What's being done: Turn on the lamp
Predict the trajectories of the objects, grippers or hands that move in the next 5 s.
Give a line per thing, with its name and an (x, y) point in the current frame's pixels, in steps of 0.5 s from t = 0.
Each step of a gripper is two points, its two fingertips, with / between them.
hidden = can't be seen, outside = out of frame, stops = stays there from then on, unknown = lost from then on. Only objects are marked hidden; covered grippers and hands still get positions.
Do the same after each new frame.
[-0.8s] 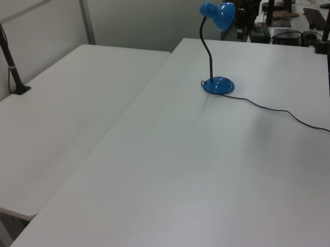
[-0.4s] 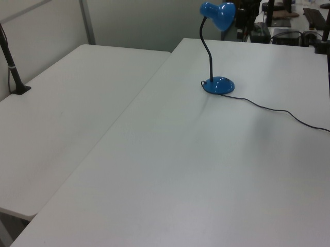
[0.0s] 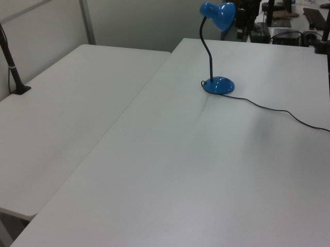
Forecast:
gripper: (250, 30)/(240, 38) (251, 28)/(247, 37) (258, 32)/(260, 41) (254, 56)/(254, 58) (240, 70)/(240, 70) (231, 77)/(231, 77) (226, 78)/(226, 78) (225, 78)/(225, 78) (225, 78)/(225, 78) (225, 78)/(225, 78) (234, 80)/(234, 80)

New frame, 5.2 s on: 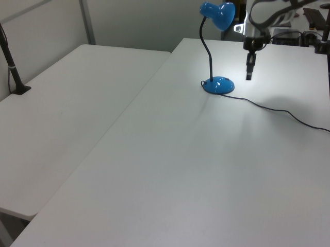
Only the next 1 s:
gripper: (248, 80)/(248, 80) (261, 47)/(259, 50) (256, 22)/(251, 29)

